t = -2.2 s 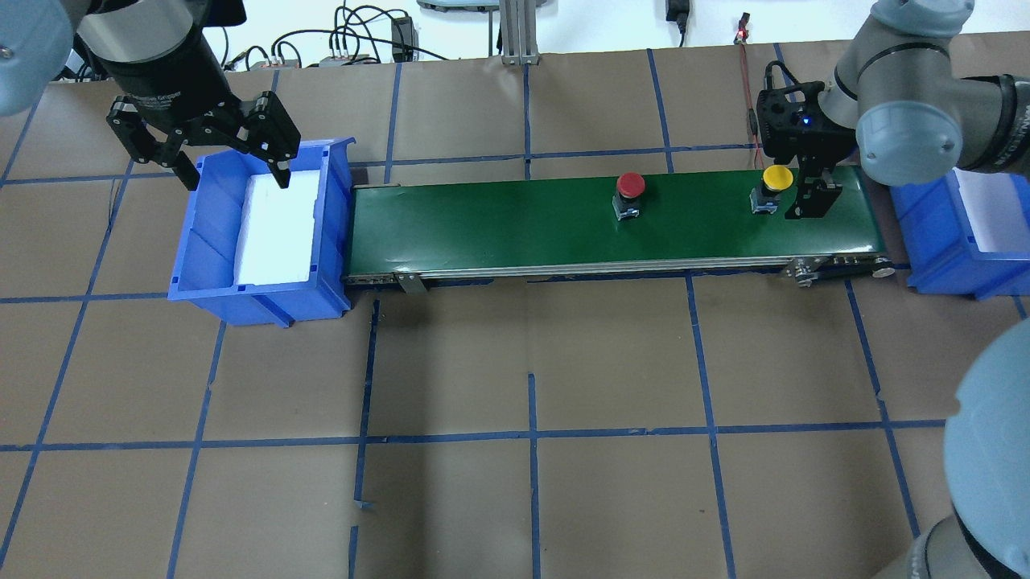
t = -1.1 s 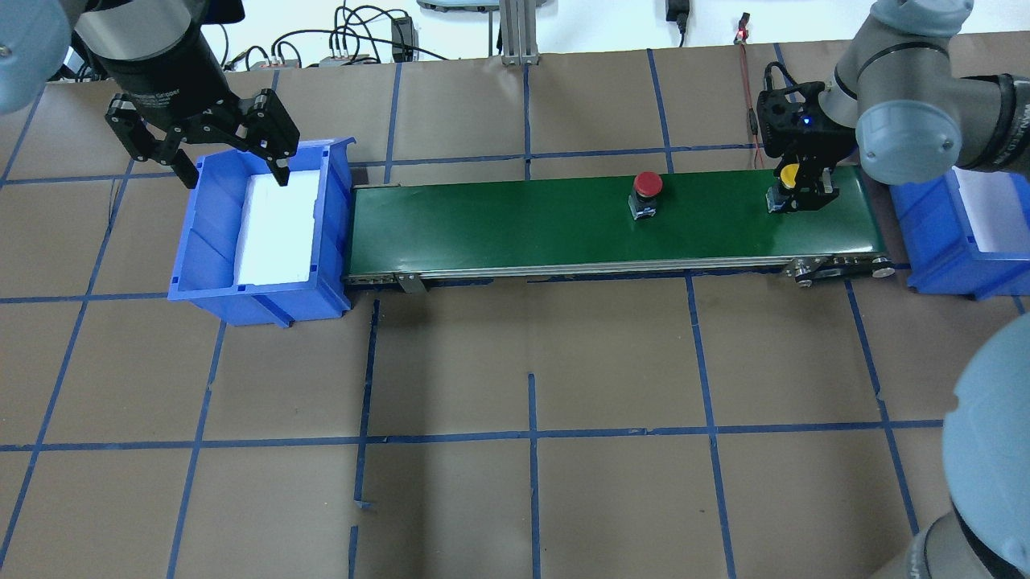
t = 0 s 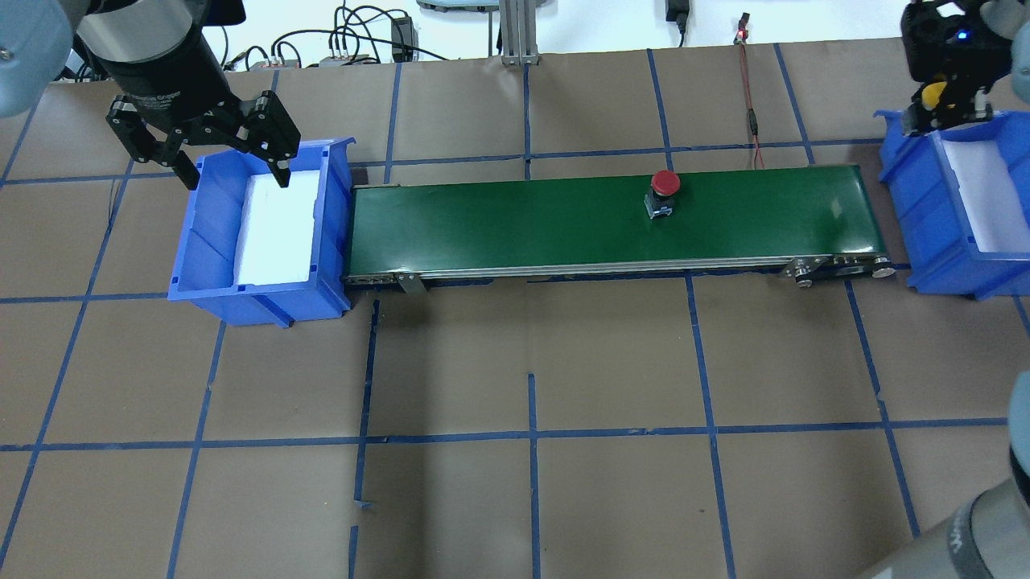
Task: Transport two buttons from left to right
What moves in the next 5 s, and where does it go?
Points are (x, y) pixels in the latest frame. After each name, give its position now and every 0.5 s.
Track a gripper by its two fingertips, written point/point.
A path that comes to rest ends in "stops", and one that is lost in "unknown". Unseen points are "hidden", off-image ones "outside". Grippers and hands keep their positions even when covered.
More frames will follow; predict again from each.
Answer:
yellow push button: (929, 108) (999, 133) (1006, 182) (1001, 189) stops
red push button: (663, 193) (669, 193) (678, 193) (685, 192) (693, 191) (702, 191) (711, 190) (719, 190) (727, 190) (735, 190) (744, 189)
robot's right gripper: (920, 128)/(915, 103) (1003, 161)/(995, 137) (1006, 197)/(997, 174) (1003, 203)/(993, 180) (1018, 207)/(997, 160) (1011, 162)/(987, 110) (902, 146)/(880, 96) (822, 184)/(803, 139) (808, 191)/(789, 146) (804, 201)/(787, 155) (804, 202)/(789, 154)

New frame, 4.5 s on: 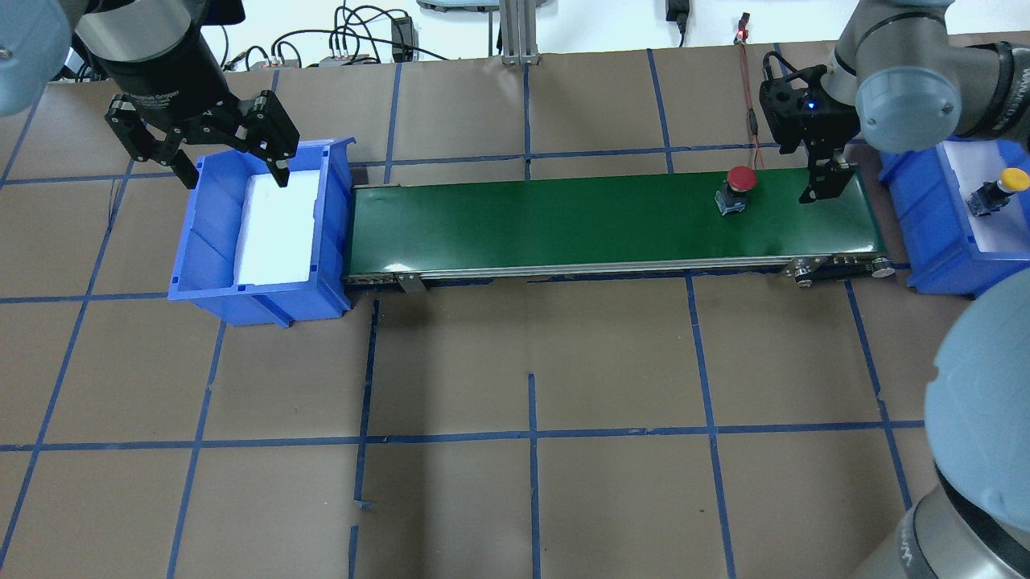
red push button: (736, 190) (744, 189) (753, 188) (763, 188) (773, 188) (782, 187) (788, 187) (794, 182) (824, 149) (947, 120) (985, 136)
robot's right gripper: (804, 201)/(787, 156) (804, 202)/(790, 154) (805, 202)/(791, 154) (805, 203)/(791, 155) (805, 204)/(791, 156) (805, 204)/(791, 156) (804, 204)/(790, 157) (807, 192)/(800, 171) (826, 168)/(820, 146) (971, 114)/(966, 89) (997, 154)/(993, 130)

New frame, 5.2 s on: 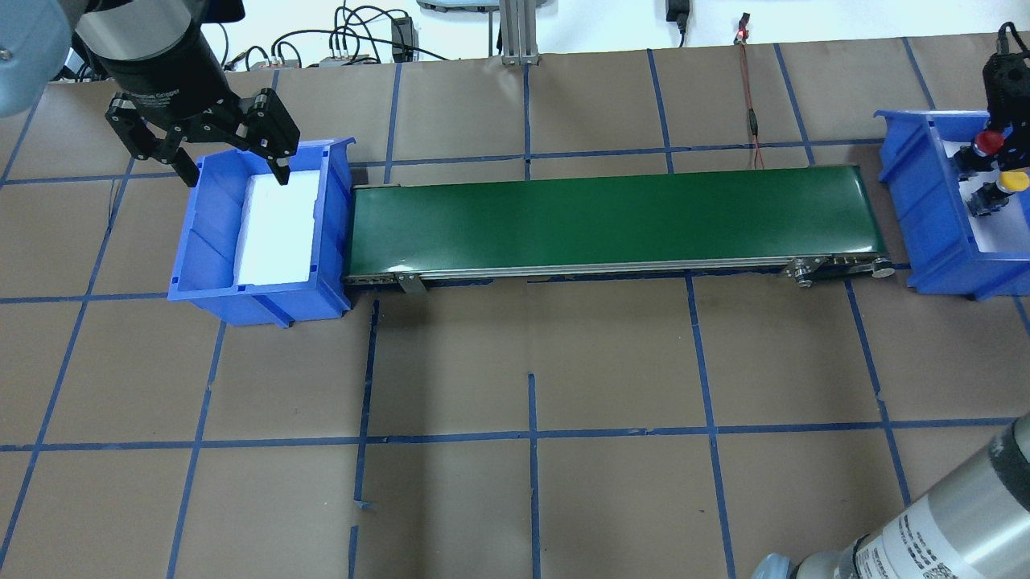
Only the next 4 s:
red push button: (977, 153) (957, 178) stops
robot's right gripper: (979, 171)/(975, 148) (961, 192)/(957, 170) (959, 202)/(953, 174) (1003, 177)/(993, 124) (1009, 128)/(1015, 76) (876, 105)/(911, 59) (725, 119)/(791, 90) (671, 124)/(750, 119) (674, 140)/(756, 138)

